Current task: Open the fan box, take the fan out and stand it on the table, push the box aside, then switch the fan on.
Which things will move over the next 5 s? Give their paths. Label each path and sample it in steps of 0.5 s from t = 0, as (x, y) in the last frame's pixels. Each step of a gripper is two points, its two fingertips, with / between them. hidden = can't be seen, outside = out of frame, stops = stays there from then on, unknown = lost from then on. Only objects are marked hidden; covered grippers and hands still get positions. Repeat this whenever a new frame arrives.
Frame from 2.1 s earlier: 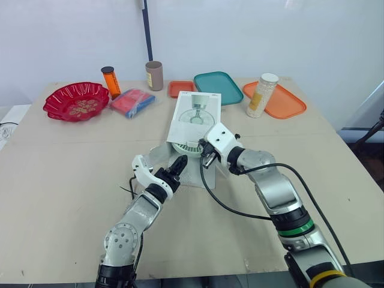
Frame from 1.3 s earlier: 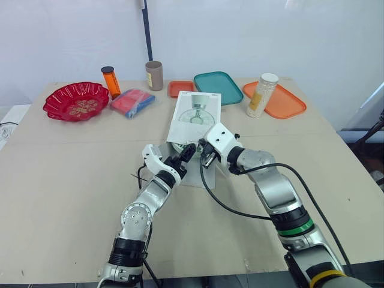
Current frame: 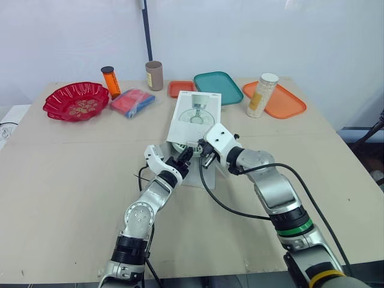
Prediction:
mint green desk fan: (191, 134) (187, 139) (184, 146) (182, 151) (182, 153) (185, 153) (186, 152) (187, 152) (182, 159) (174, 169) (168, 177)
left gripper: (191, 148)/(191, 152) (187, 155)/(186, 160) (183, 165)/(182, 170) (180, 171)/(179, 176) (169, 168)/(170, 173) (161, 159)/(162, 164) (171, 158)/(170, 164) (172, 158)/(171, 164) (165, 169)/(165, 174) (156, 183)/(155, 188) (148, 194)/(147, 199)

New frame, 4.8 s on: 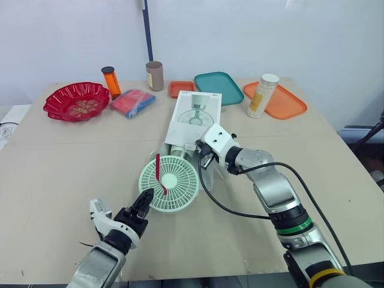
mint green desk fan: (172, 174) (163, 182) (164, 182) (164, 182) (163, 181) (164, 182) (165, 182) stops
left gripper: (152, 188)/(152, 194) (141, 202)/(141, 206) (142, 200)/(142, 206) (130, 202)/(129, 207) (119, 199)/(118, 204) (96, 198)/(112, 201) (95, 199)/(114, 207) (105, 185)/(116, 209) (123, 172)/(126, 201) (137, 164)/(136, 191) (145, 165)/(144, 189)
right gripper: (200, 139)/(199, 143) (200, 139)/(199, 143) (200, 139)/(199, 143) (199, 138)/(198, 142) (199, 139)/(198, 143) (194, 140)/(195, 143) (210, 137)/(204, 160) (220, 150)/(218, 183) (231, 159)/(231, 193) (237, 161)/(237, 197) (236, 164)/(237, 199)

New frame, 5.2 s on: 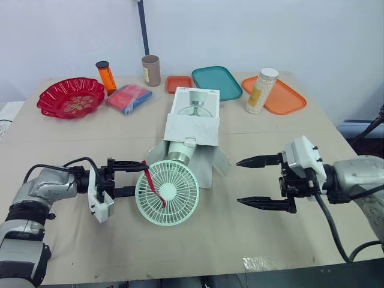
mint green desk fan: (169, 182) (169, 182) (172, 178) (175, 177) (178, 177) (181, 177) (178, 177) (177, 177) (176, 172) (174, 166) (167, 156)
left gripper: (149, 167)/(148, 190) (158, 173)/(155, 193) (160, 179)/(157, 191) (163, 177)/(160, 190) (166, 176)/(164, 188) (167, 174)/(165, 187) (164, 174)/(162, 188) (161, 172)/(159, 189) (158, 163)/(157, 183) (153, 152)/(154, 176) (144, 137)/(147, 164)
right gripper: (236, 164)/(236, 200) (235, 163)/(236, 199) (233, 164)/(233, 201) (233, 165)/(233, 201) (233, 165)/(232, 201) (233, 165)/(231, 200) (234, 161)/(231, 196) (236, 156)/(233, 191) (239, 150)/(236, 185) (241, 139)/(237, 173) (242, 134)/(237, 167)

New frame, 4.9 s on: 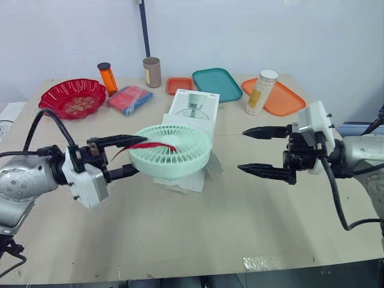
mint green desk fan: (170, 157) (158, 152) (129, 150) (90, 150) (43, 154) (56, 132) (41, 130) (53, 129) (62, 129) (65, 132) (64, 134)
left gripper: (148, 139)/(149, 165) (130, 131)/(138, 160) (94, 135)/(116, 156) (49, 141)/(76, 159) (0, 146)/(27, 163) (15, 131)/(48, 142) (0, 130)/(31, 137) (16, 132)/(46, 138) (30, 134)/(59, 139) (34, 141)/(63, 142) (33, 144)/(62, 143)
right gripper: (242, 133)/(237, 166) (245, 135)/(239, 168) (231, 135)/(227, 168) (219, 136)/(218, 171) (211, 137)/(211, 173) (206, 144)/(206, 180) stops

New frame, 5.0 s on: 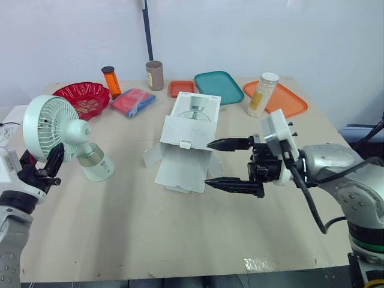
mint green desk fan: (64, 134) (61, 134) (59, 135) (58, 135) (59, 134) (53, 137) (52, 137) (50, 137) stops
white cardboard fan box: (188, 136) (188, 136) (187, 136) (187, 136) (188, 136) (184, 136) (184, 136) (183, 135) (177, 139) (179, 148) (205, 153)
left gripper: (33, 144)/(62, 143) (36, 150)/(68, 148) (39, 155)/(74, 154) (46, 165)/(79, 169) (55, 178)/(84, 190) (93, 187)/(109, 214) (106, 173)/(119, 203) (116, 163)/(131, 189) (117, 155)/(134, 180) (123, 154)/(138, 179) (130, 153)/(144, 178)
right gripper: (206, 146)/(204, 181) (205, 147)/(202, 182) (203, 147)/(201, 184) (203, 152)/(200, 188) (205, 160)/(200, 196) (211, 153)/(198, 181) (214, 146)/(194, 162) (209, 148)/(196, 156) (203, 151)/(197, 154) (210, 152)/(208, 154) (240, 157)/(238, 160)

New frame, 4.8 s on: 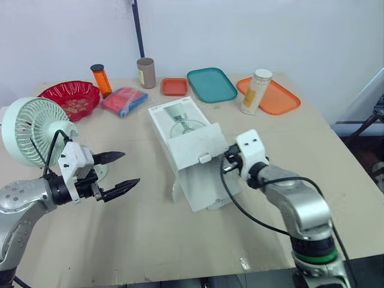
white cardboard fan box: (191, 150) (226, 157) (254, 164) (278, 169) (299, 174) (306, 172) (313, 169) (316, 169) (314, 168) (314, 168) (317, 169)
left gripper: (125, 154)/(140, 179) (137, 152)/(150, 177) (145, 153)/(157, 178) (150, 156)/(161, 182) (154, 158)/(165, 185) (155, 162)/(165, 189) (156, 165)/(166, 194) (159, 169)/(167, 198) (158, 172)/(167, 201) (132, 176)/(150, 200) (71, 190)/(103, 201)
right gripper: (224, 154)/(221, 157) (264, 161)/(262, 164) (296, 170)/(294, 173) (322, 180)/(319, 182) (343, 186)/(339, 190) (346, 183)/(338, 190) (350, 179)/(337, 190) (360, 175)/(341, 191) (335, 157)/(314, 179) (263, 153)/(252, 183) (224, 155)/(220, 188)

